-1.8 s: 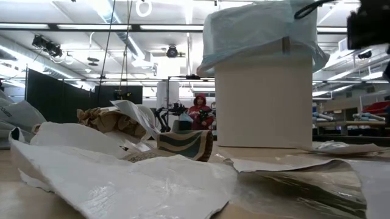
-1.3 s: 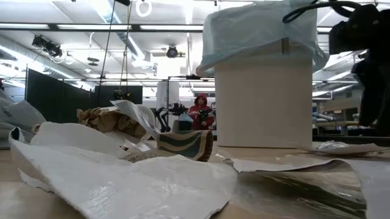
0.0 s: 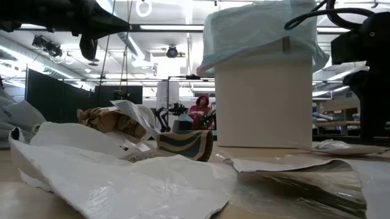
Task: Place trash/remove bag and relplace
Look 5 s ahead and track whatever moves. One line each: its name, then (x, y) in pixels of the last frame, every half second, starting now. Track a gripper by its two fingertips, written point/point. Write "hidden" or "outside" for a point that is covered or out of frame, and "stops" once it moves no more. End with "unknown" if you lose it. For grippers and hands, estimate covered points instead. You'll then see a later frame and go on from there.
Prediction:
flat torn paper wrapper: (341, 148) (342, 148) (342, 148) (342, 149) (341, 147) (310, 99) (234, 2) (246, 2) (259, 2) hidden hidden
robot's right gripper: outside/(365, 140) (376, 142)/(353, 137) (364, 138)/(343, 134) (383, 164)/(356, 155) (372, 160)/(371, 159) (321, 74)/(321, 74) outside outside outside outside outside

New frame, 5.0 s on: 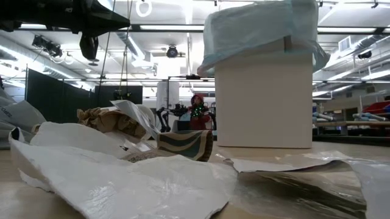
clear plastic film: (332, 158) (332, 158) (332, 158) (332, 158) (332, 158) (332, 158) (332, 158) (334, 159) (330, 132) hidden hidden
robot's right gripper: outside (347, 57)/(346, 82) (336, 115)/(333, 127) (338, 177)/(331, 178) (332, 181)/(332, 181) (330, 150)/(330, 151) (348, 160)/(337, 160) (363, 176)/(355, 171) (322, 103)/(322, 103) outside outside

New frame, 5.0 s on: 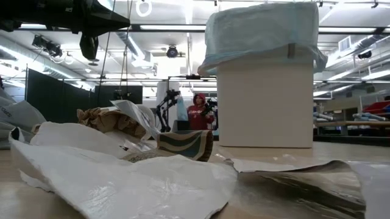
foil-lined wrapper: (323, 187) (323, 187) (323, 187) (323, 187) (323, 187) (324, 184) (325, 181) (325, 181) (324, 178) (328, 170) (340, 167)
long clear plastic bag: (289, 163) (289, 163) (289, 163) (289, 163) (289, 163) (291, 163) (292, 162) (292, 162) (295, 161) (303, 154) (300, 125)
robot's right gripper: outside (263, 0)/(265, 3) outside outside/(299, 4) outside/(354, 150) (377, 201)/(373, 199) (312, 72)/(312, 72) (305, 70)/(300, 80) (378, 173)/(340, 164) (372, 175)/(371, 175) (367, 120)/(367, 120)

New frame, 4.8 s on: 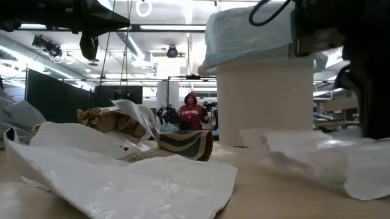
foil-lined wrapper: (338, 166) (342, 169) (345, 172) stops
long clear plastic bag: (311, 147) (285, 93) (259, 39) (245, 25) (248, 72) (252, 119) (253, 147) (253, 147) (253, 148) (251, 146) (250, 148)
robot's right gripper: (374, 155)/(374, 155) (328, 51)/(328, 51) outside outside outside/(282, 19) (291, 43)/(286, 59) (308, 111)/(303, 120) (306, 134)/(303, 137) (313, 143)/(311, 144) (266, 86)/(266, 86) outside

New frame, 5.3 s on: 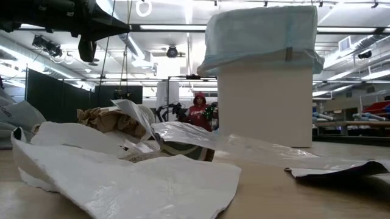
long clear plastic bag: (250, 148) (250, 148) (250, 148) (250, 148) (250, 148) (250, 148) (250, 148) (250, 148) (250, 148) (257, 149) (263, 147)
white bin with blue liner: (264, 77) (264, 77) (264, 77) (258, 77) (243, 77) (228, 78) (219, 78) stops
robot's left gripper: (128, 28)/(128, 28) (128, 27)/(128, 27) (129, 28)/(129, 28) (130, 29)/(130, 29) (129, 32)/(130, 31) (130, 32)/(130, 31) (130, 32)/(130, 32) (130, 33)/(130, 32) (129, 34)/(130, 34) (129, 38)/(129, 37) (129, 38)/(129, 38)
robot's right gripper: outside (256, 12)/(257, 13) outside (307, 41)/(307, 41) (275, 50)/(275, 50) (303, 32)/(303, 32) (318, 42)/(317, 46) (358, 120)/(322, 143) (308, 149)/(287, 159) (305, 164)/(302, 165) (258, 113)/(258, 113)

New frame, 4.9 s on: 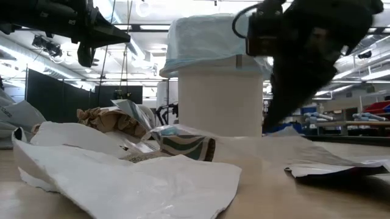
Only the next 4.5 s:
long clear plastic bag: (263, 147) (263, 147) (263, 147) (246, 142) (231, 119) hidden hidden hidden hidden hidden
robot's left gripper: (129, 38)/(129, 38) (128, 40)/(128, 40) (128, 43)/(128, 42) (127, 45)/(127, 44) (127, 45)/(127, 44) (128, 40)/(128, 40) (130, 32)/(130, 32) (130, 27)/(130, 27) (130, 25)/(130, 24) (130, 22)/(130, 21)
robot's right gripper: (265, 127)/(265, 127) (270, 103)/(258, 117) (284, 142)/(257, 151) (278, 184)/(272, 182) (236, 106)/(236, 106) outside (228, 1)/(228, 1) outside/(231, 2) outside (263, 26)/(264, 39)

